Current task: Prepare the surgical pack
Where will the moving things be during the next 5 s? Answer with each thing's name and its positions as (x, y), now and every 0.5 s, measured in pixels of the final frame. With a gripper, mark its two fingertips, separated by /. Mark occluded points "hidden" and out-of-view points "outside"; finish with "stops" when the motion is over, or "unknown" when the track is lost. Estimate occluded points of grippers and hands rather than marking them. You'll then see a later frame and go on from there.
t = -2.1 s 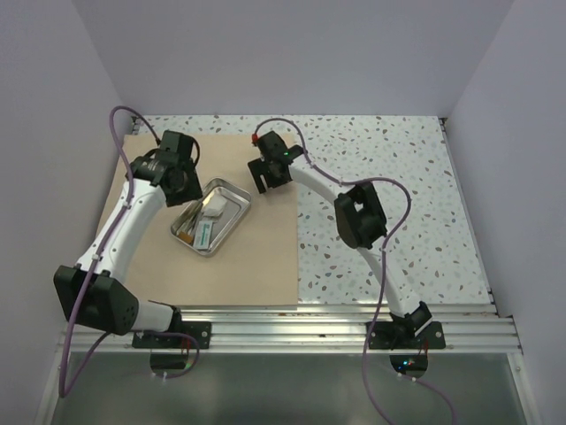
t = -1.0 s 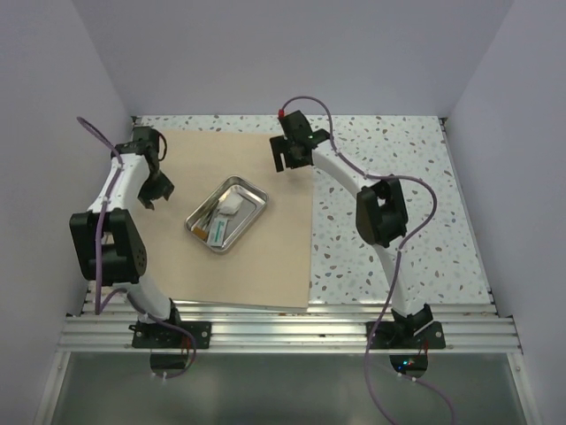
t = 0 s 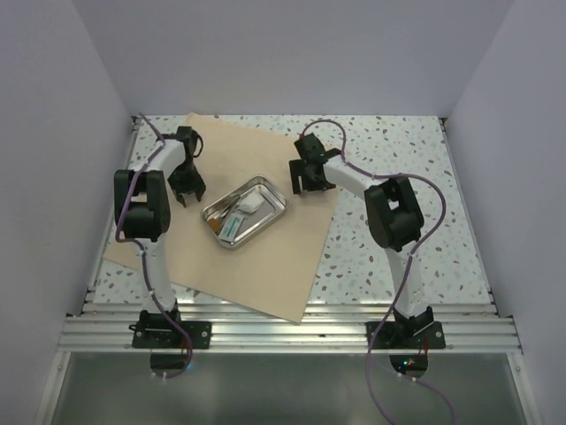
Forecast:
beige cloth wrap: (232, 217) (245, 216) stops
steel tray with surgical supplies: (244, 212) (256, 211) (254, 213) stops
robot's left gripper: (187, 206)/(199, 201) (185, 197)/(198, 191) (192, 228)/(201, 224) (209, 233)/(214, 230) (215, 234)/(220, 232) (216, 234)/(221, 232) (217, 234)/(222, 232) (218, 231)/(223, 229) (213, 228)/(228, 221) (213, 231)/(213, 231) (215, 235)/(215, 235)
robot's right gripper: (301, 193)/(324, 190) (315, 201)/(338, 197) (296, 203)/(316, 198) (284, 196)/(305, 192) (282, 192)/(302, 188) (282, 191)/(303, 187) (283, 191)/(304, 187) (284, 188)/(304, 184) (298, 184)/(323, 180) (330, 207)/(353, 204) (334, 247)/(351, 245)

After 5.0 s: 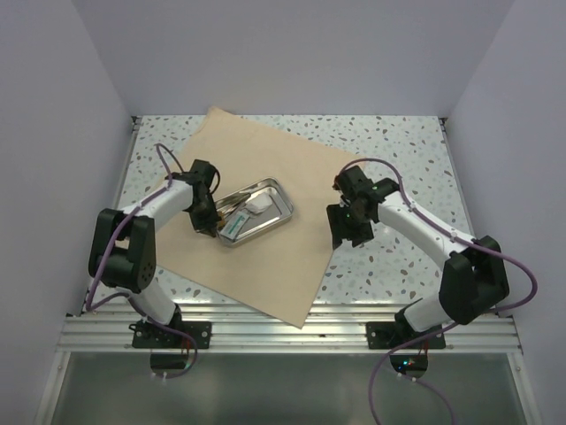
beige cloth wrap: (245, 216) (245, 216) (245, 216) (245, 216) (245, 216) (245, 216) (245, 216) (244, 212) (240, 201) (237, 195) (235, 189)
robot's left gripper: (215, 235)/(215, 235) (218, 232)/(218, 232) (200, 238)/(206, 236) (198, 237)/(204, 235) (201, 232)/(208, 230) (202, 231)/(208, 229) (203, 232)/(209, 230) (202, 231)/(208, 230) (198, 226)/(205, 224) (192, 221)/(198, 219) (191, 222)/(197, 219)
robot's right gripper: (334, 247)/(352, 245) (327, 245)/(345, 243) (303, 286)/(324, 277) (296, 313)/(314, 312) (287, 329)/(302, 331) (290, 324)/(302, 327) (291, 320)/(299, 324) (295, 298)/(295, 298) (264, 197)/(264, 197) (247, 176)/(247, 176) (244, 177)/(244, 177)

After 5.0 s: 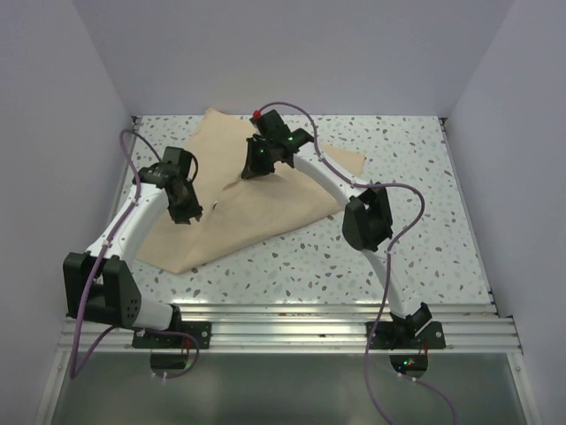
robot's left gripper: (191, 222)/(198, 219) (190, 223)/(197, 221) (191, 223)/(198, 221) (176, 229)/(188, 222) (185, 233)/(185, 233) (210, 244)/(210, 244) (210, 245)/(210, 245) (209, 245)/(209, 245) (211, 253)/(211, 253) (212, 243)/(212, 243) (216, 256)/(216, 256)
robot's right gripper: (244, 176)/(244, 176) (244, 180)/(245, 180) (238, 181)/(247, 182) (238, 177)/(246, 178) (245, 178)/(249, 179) (266, 183)/(271, 182) (247, 182)/(250, 182) (243, 183)/(246, 183) stops

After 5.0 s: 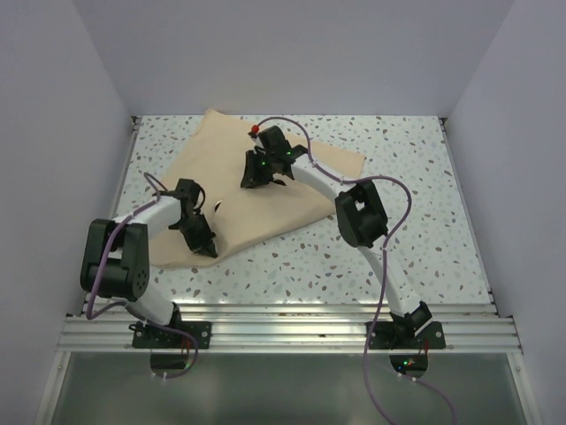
robot's left gripper: (216, 255)/(216, 255) (204, 255)/(206, 254) (193, 267)/(196, 265) (186, 270)/(189, 268) (167, 244)/(177, 237) (118, 250)/(127, 240) (117, 253)/(129, 240) (120, 257)/(131, 246) (125, 248)/(126, 247) (137, 241)/(137, 241) (151, 208)/(151, 208)

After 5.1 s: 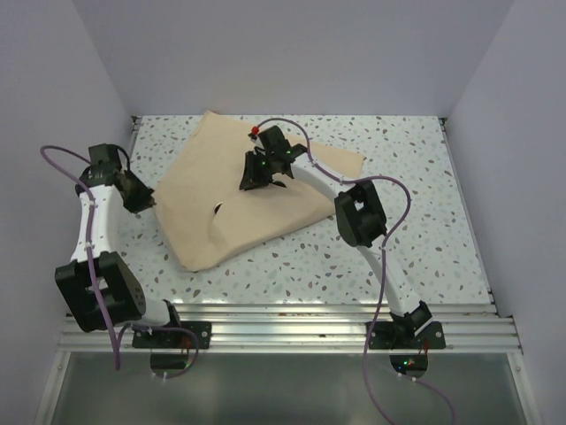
beige cloth wrap: (244, 187) (251, 183) (255, 180) (258, 178) stops
robot's left gripper: (154, 203)/(154, 203) (186, 174)/(186, 174) (214, 157)/(214, 157) (233, 151)/(233, 151) (244, 153)/(244, 153) (246, 154)/(246, 154) (249, 156)/(249, 156) (259, 163)/(267, 159) (254, 175)/(258, 173) (253, 176)/(256, 175) (251, 181)/(254, 181)
robot's right gripper: (241, 188)/(244, 188) (241, 188)/(244, 188) (241, 188)/(245, 188) (241, 188)/(244, 188) (241, 188)/(244, 188) (244, 185)/(247, 185) (269, 152)/(274, 154) (296, 136)/(300, 139) (313, 172)/(318, 174) (325, 196)/(325, 196) (320, 205)/(320, 205)

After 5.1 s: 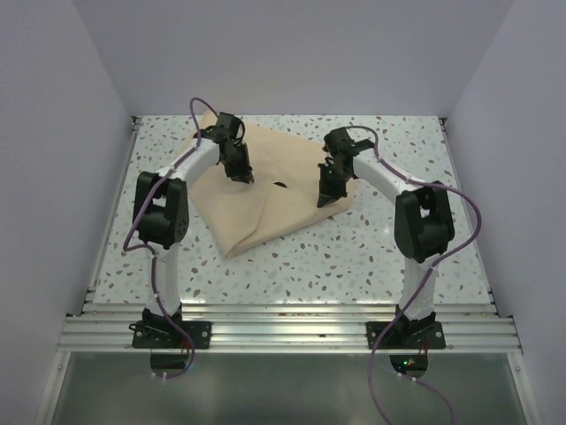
robot's left gripper: (250, 181)/(253, 181) (251, 183)/(254, 182) (251, 183)/(254, 182) (251, 183)/(254, 182) (250, 186)/(254, 185) (250, 186)/(254, 185) (250, 184)/(254, 183) (248, 178)/(252, 177) (246, 169)/(250, 168) (243, 178)/(247, 176) (242, 178)/(246, 177)
robot's right gripper: (320, 205)/(320, 205) (316, 212)/(316, 212) (318, 204)/(318, 204) (317, 216)/(317, 216) (312, 216)/(312, 216) (322, 212)/(322, 212) (324, 208)/(324, 208) (337, 208)/(337, 208) (339, 162)/(351, 165) (351, 158)/(367, 164) (355, 159)/(356, 160)

